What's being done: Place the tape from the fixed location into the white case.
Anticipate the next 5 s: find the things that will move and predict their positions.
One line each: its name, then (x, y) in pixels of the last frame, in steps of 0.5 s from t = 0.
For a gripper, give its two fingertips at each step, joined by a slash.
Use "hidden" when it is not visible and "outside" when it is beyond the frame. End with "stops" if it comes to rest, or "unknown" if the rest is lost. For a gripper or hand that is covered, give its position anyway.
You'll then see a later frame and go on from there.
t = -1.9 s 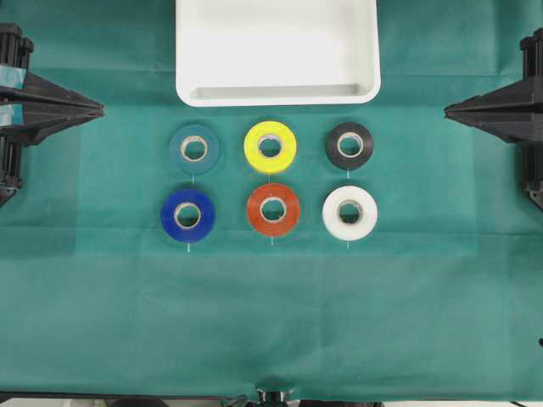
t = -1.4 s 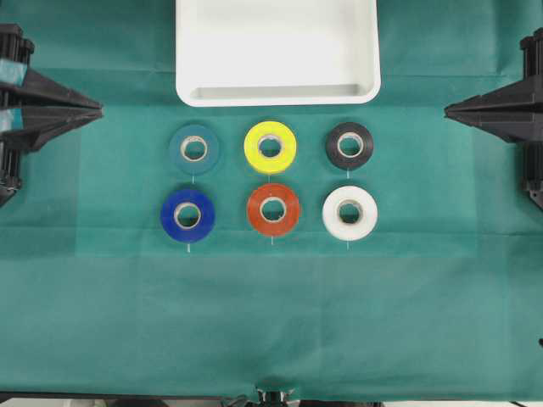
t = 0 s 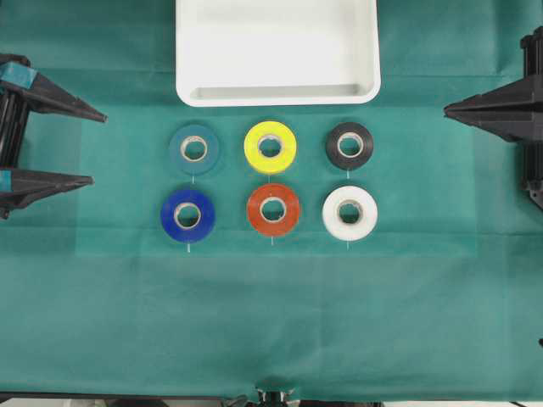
robot's left gripper: (106, 112)/(89, 191) (111, 115)/(93, 193) (171, 123)/(156, 202) (263, 130)/(250, 212) (305, 136)/(293, 219) (300, 146)/(289, 223) (283, 163)/(275, 235) (279, 164)/(271, 236) stops

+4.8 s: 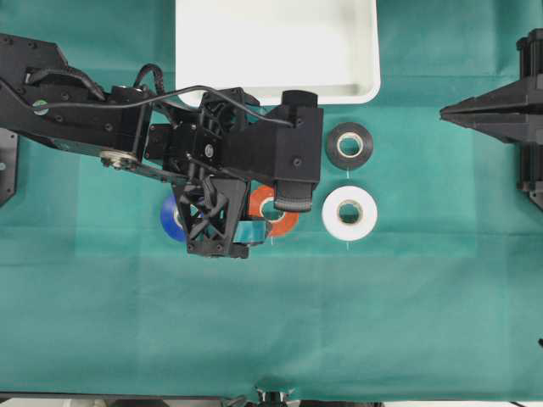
robot's left gripper: (279, 164)/(272, 237) (278, 176)/(271, 243) (278, 190)/(272, 252) (279, 205)/(271, 263) (277, 208)/(269, 263) (274, 207)/(267, 262) (273, 209)/(267, 257) (272, 221)/(270, 235) stops

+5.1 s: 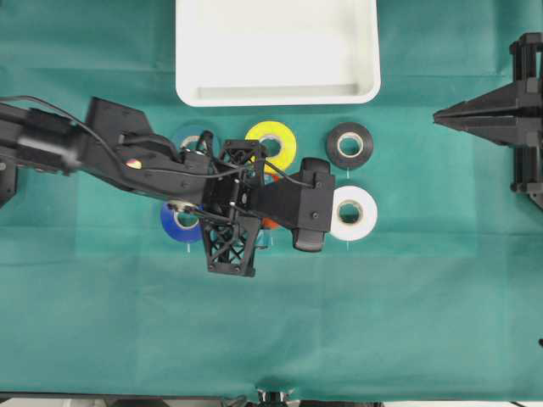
red tape roll: (266, 203) (251, 198) (235, 196) (235, 195) (238, 177) (242, 158) (243, 119) (244, 69) (244, 20) (247, 8) (251, 17)
robot's left gripper: (268, 216)/(266, 232) (261, 210)/(258, 228) (247, 204)/(244, 223) (247, 203)/(244, 222) (249, 204)/(245, 223) (252, 188)/(250, 207) (259, 100)/(259, 118) (254, 21)/(256, 40) (253, 13)/(255, 32) (253, 13)/(255, 31) (258, 22)/(260, 39)

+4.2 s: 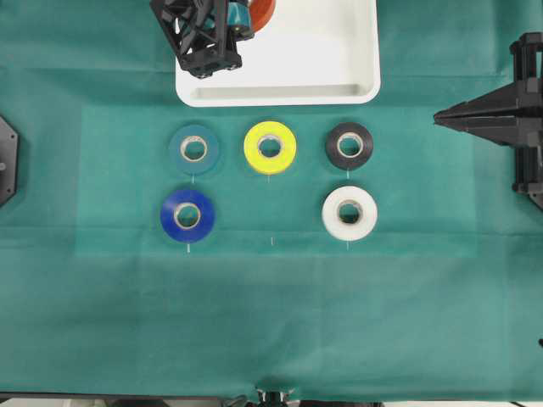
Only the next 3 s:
red tape roll: (244, 2) (249, 11) (253, 21) (255, 42) stops
robot's left gripper: (252, 13)/(255, 31) (252, 13)/(255, 31) (261, 30)/(263, 47) (265, 57)/(267, 71) (264, 48)/(267, 61) (262, 55)/(265, 68) (264, 55)/(267, 68)

